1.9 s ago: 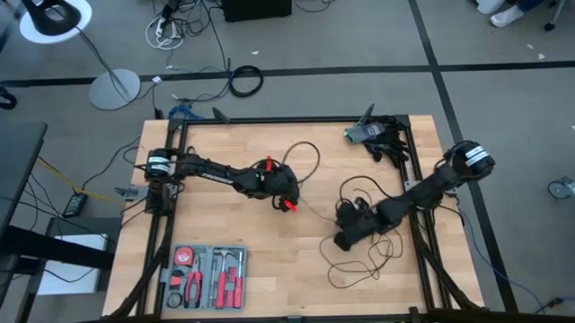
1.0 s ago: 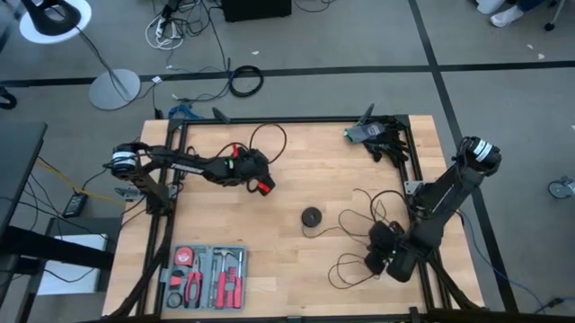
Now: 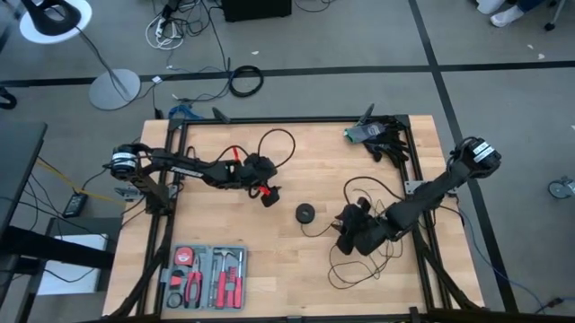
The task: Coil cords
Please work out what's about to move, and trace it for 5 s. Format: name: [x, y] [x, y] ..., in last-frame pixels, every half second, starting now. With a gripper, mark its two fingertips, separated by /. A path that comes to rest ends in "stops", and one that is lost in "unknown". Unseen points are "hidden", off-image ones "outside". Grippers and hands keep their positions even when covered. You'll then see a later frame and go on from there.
robot's left gripper: [273, 170]/[281, 186] [276, 180]/[282, 199] [252, 181]/[255, 201] [240, 178]/[242, 197] [227, 179]/[227, 199] [225, 176]/[224, 197] [223, 175]/[221, 195] [224, 180]/[222, 201] [227, 183]/[224, 204] [228, 185]/[225, 205] [226, 194]/[226, 195]
robot's right gripper: [332, 224]/[336, 217] [334, 224]/[335, 215] [331, 210]/[331, 203] [342, 203]/[341, 196] stops

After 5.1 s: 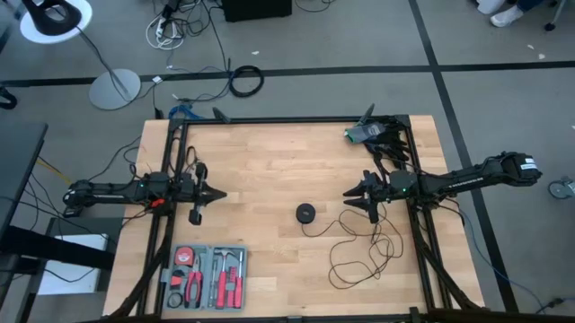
robot's right gripper: [344, 202]/[343, 195] [345, 201]/[344, 193] [352, 191]/[352, 184] [356, 191]/[356, 184] [357, 192]/[356, 185] [355, 198]/[354, 191] [351, 206]/[350, 199] stops

